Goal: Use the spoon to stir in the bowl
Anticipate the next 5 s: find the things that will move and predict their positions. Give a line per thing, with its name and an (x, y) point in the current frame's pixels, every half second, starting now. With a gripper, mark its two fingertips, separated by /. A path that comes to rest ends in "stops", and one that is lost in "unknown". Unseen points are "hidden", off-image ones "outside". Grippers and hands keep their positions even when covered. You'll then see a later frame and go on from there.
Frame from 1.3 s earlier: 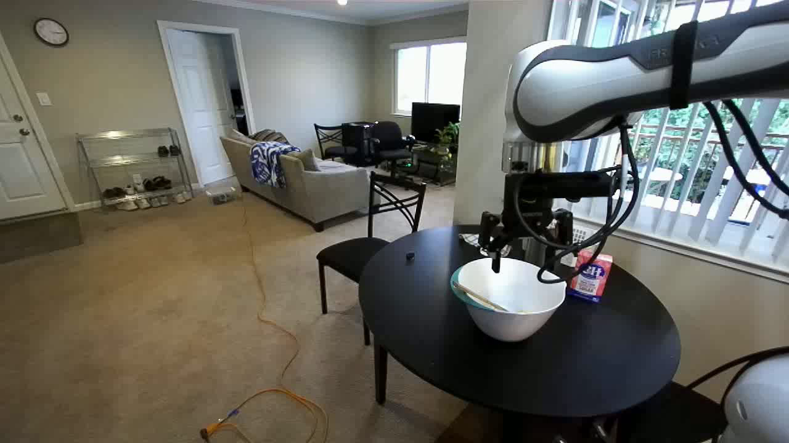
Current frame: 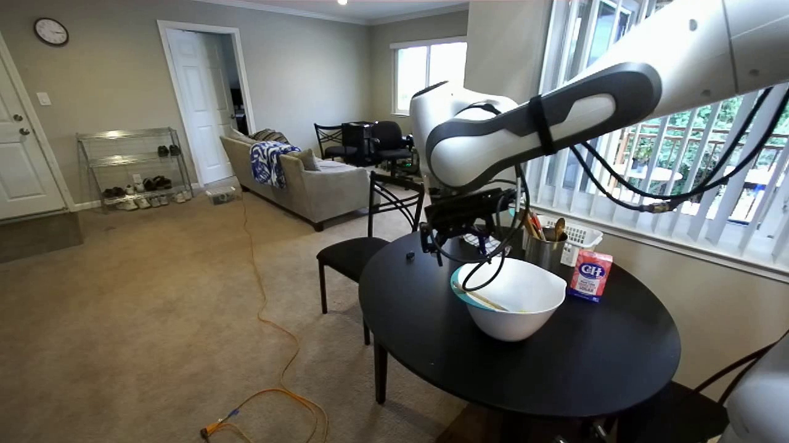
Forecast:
gripper: (482, 252)/(442, 262) (482, 260)/(449, 275) (480, 265)/(451, 281) (473, 274)/(447, 295) (474, 269)/(452, 292) (472, 267)/(452, 291) (467, 264)/(448, 289) (475, 266)/(457, 291) (477, 269)/(463, 288) (479, 274)/(475, 280) (479, 276)/(477, 279)

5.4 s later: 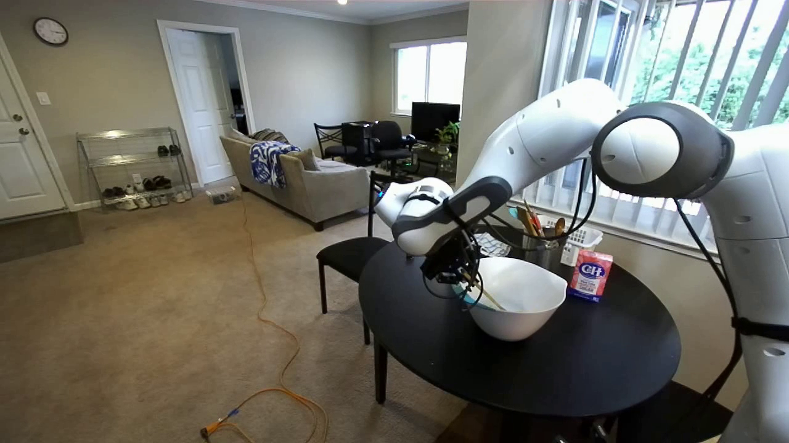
wooden spoon: (488, 295) (485, 290) (486, 286) (499, 289) (508, 293) (505, 292) (501, 292) (499, 293) (499, 294) (503, 293) (510, 289)
white mixing bowl: (509, 298) (514, 304) (518, 309) stops
gripper: (476, 280)/(473, 283) (472, 261)/(468, 263) (482, 258)/(477, 259) (502, 265)/(498, 264) (515, 273)/(510, 272) (518, 272)/(513, 271) (512, 267)/(507, 266) (506, 270)/(502, 269) (506, 270)/(501, 269) (507, 269)/(503, 267) (517, 264)/(513, 262)

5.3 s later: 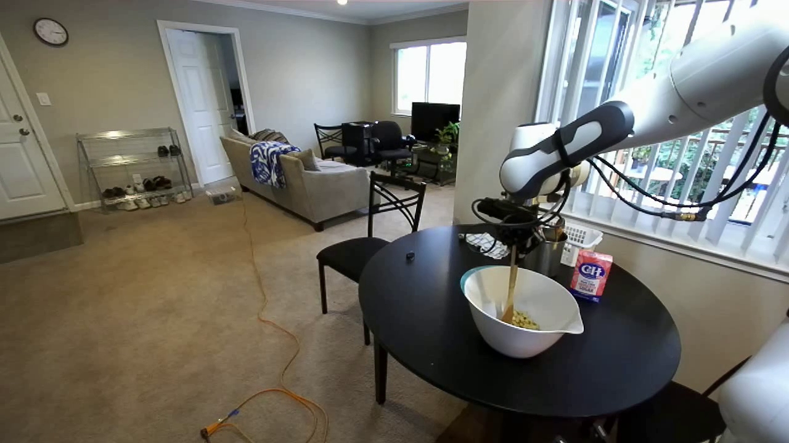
gripper: (517, 263)/(514, 262) (523, 264)/(520, 263) (535, 271)/(532, 270) (522, 275)/(518, 274) (511, 274)/(508, 272) (505, 266)/(502, 264) (518, 264)/(515, 262) (529, 273)/(526, 271) (520, 278)/(516, 277) (511, 277)/(508, 276) (499, 271)/(496, 269)

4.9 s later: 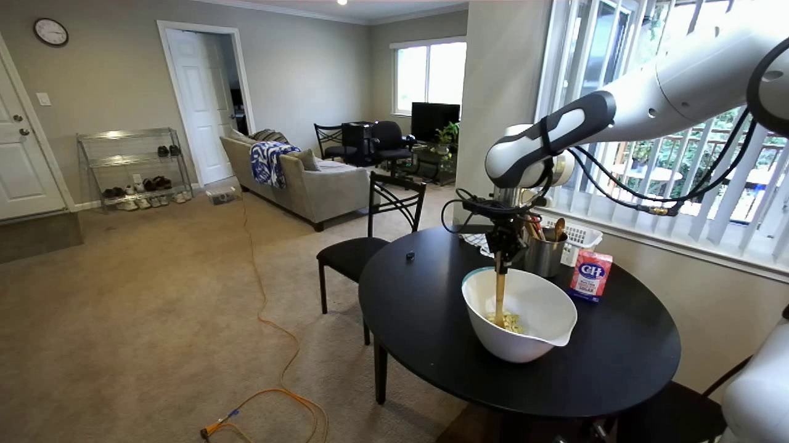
wooden spoon: (499, 297) (489, 295) (494, 294) (498, 294) (511, 298) (507, 298) (499, 298) (505, 299) (510, 299) stops
white mixing bowl: (518, 313) (509, 317) (499, 315) stops
gripper: (502, 274)/(500, 272) (494, 266)/(492, 264) (501, 265)/(499, 263) (508, 264)/(505, 262) (519, 265)/(516, 263) (521, 269)/(517, 268) (509, 266)/(505, 265) (505, 262)/(502, 260) (506, 263)/(503, 261) (518, 270)/(514, 269) (517, 272)/(513, 271)

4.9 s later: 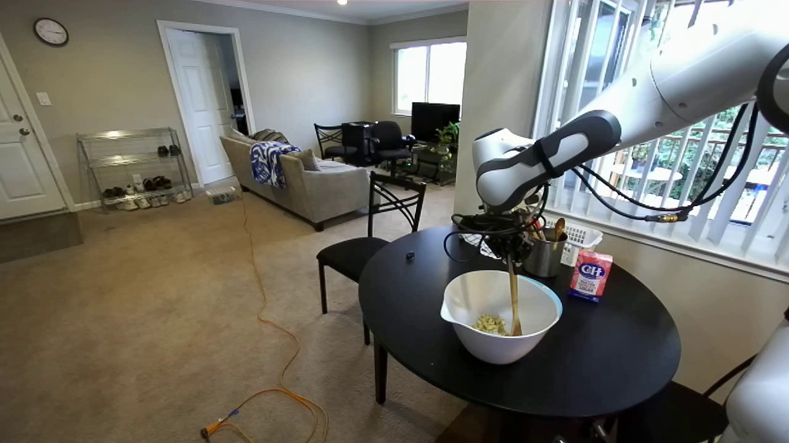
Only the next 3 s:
wooden spoon: (514, 302) (509, 299) (496, 293) (487, 293) (493, 295) (511, 299) (519, 302)
gripper: (517, 272)/(513, 272) (515, 268)/(512, 266) (504, 262)/(502, 260) (495, 264)/(492, 262) (497, 266)/(494, 264) (520, 272)/(516, 270) (522, 271)/(519, 270)

